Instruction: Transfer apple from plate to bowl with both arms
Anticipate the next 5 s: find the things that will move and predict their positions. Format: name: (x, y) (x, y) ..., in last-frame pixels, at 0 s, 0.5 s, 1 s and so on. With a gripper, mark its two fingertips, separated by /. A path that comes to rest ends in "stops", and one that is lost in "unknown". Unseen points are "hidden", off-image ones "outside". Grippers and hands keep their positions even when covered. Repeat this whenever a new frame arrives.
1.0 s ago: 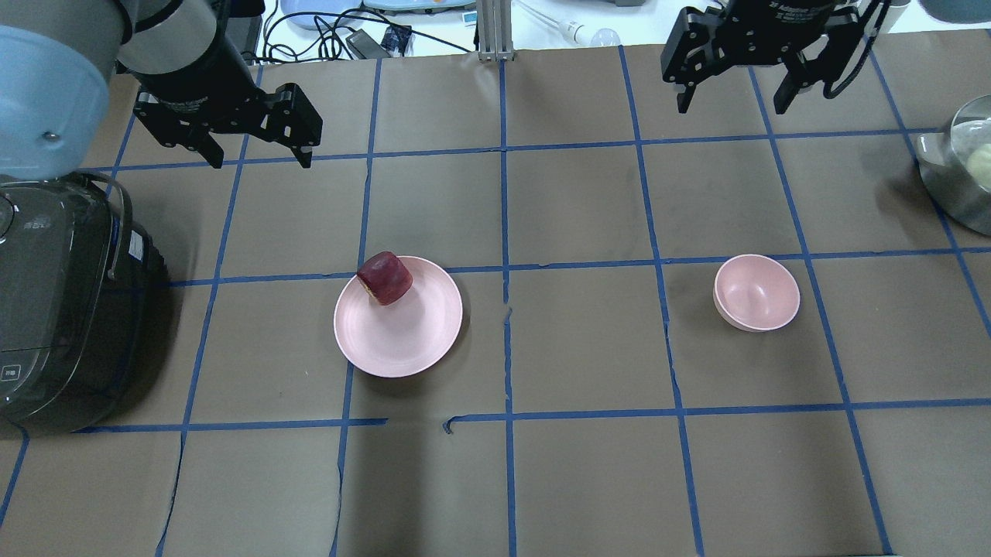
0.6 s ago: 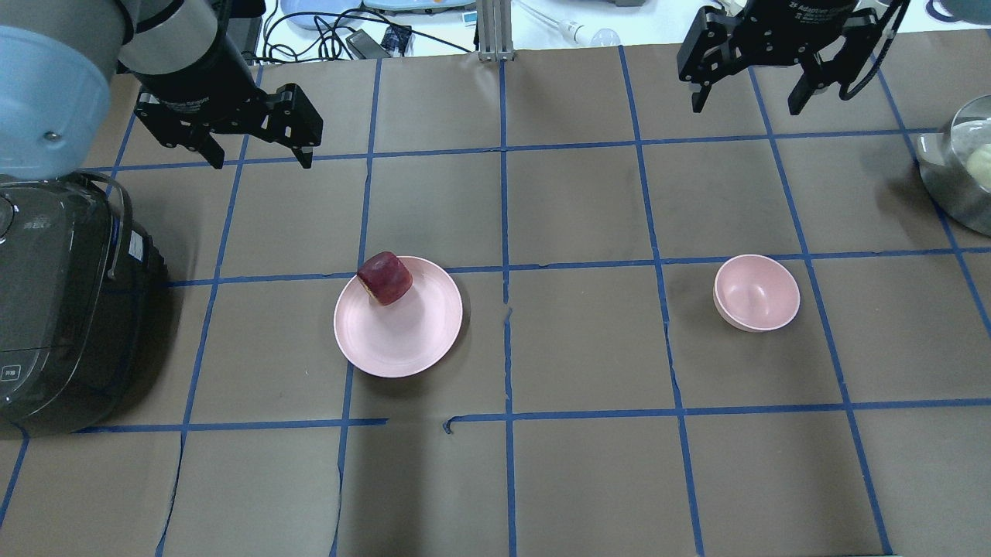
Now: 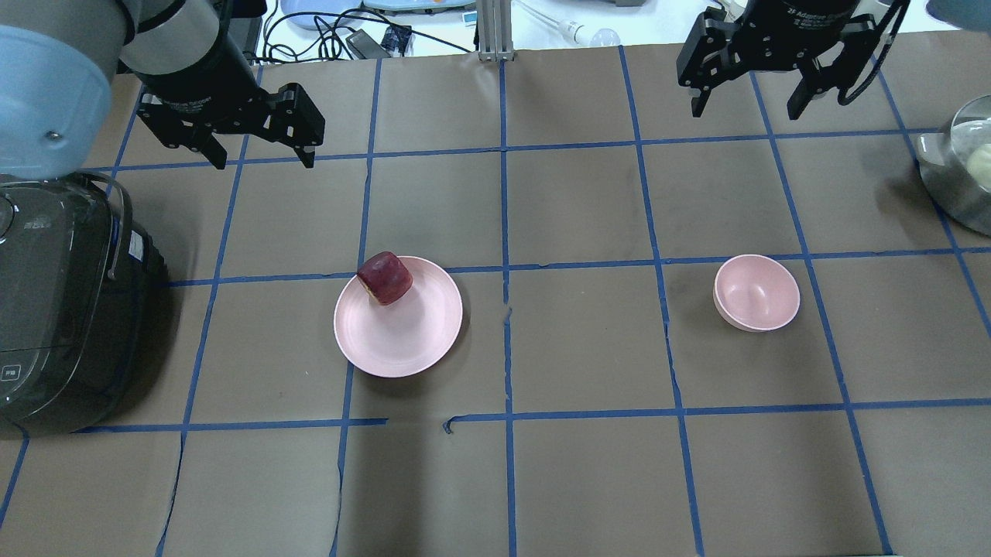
small pink bowl: (757, 292) (757, 292) (757, 292) (757, 292) (757, 292) (757, 292) (757, 292) (754, 283) (706, 272) (601, 265) (580, 280)
robot's left gripper: (228, 163)/(308, 161) (231, 162)/(312, 158) (229, 162)/(310, 158) (229, 163)/(310, 159) (229, 164)/(309, 159) (230, 164)/(311, 160) (253, 194)/(329, 187) (323, 248)/(384, 225) (355, 288)/(405, 258) (366, 293)/(411, 263) (371, 288)/(406, 268)
robot's right gripper: (698, 110)/(786, 113) (698, 111)/(785, 115) (698, 119)/(785, 120) (797, 141)/(877, 130) (845, 183)/(918, 175) (773, 262)/(832, 260) (767, 284)/(810, 283) (785, 284)/(789, 284) (740, 266)/(742, 266) (630, 270)/(633, 271) (614, 284)/(618, 284)

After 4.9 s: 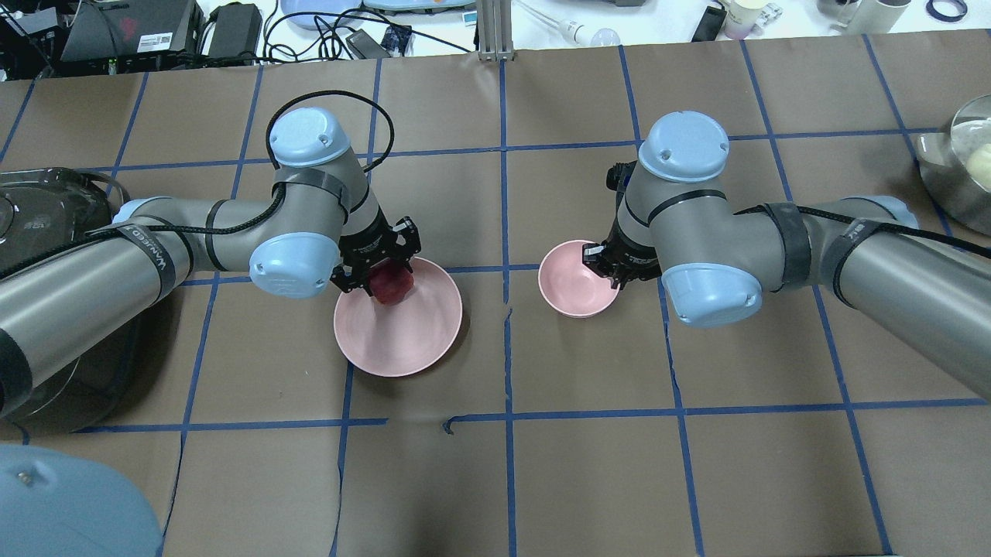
red apple: (389, 278) (396, 272) (443, 261) (500, 255) (569, 274) (585, 288) stops
robot's left gripper: (372, 290)/(406, 270) (375, 280)/(414, 265) (418, 275)/(460, 268) (479, 253)/(523, 246) (548, 277)/(590, 266) (568, 292)/(609, 282) (549, 280)/(606, 265) (481, 247)/(539, 234) (350, 219)/(413, 211) (247, 188)/(325, 182) (229, 177)/(312, 169)
robot's right gripper: (615, 281)/(618, 282) (607, 282)/(628, 284) (613, 218)/(678, 220) (640, 147)/(729, 149) stops

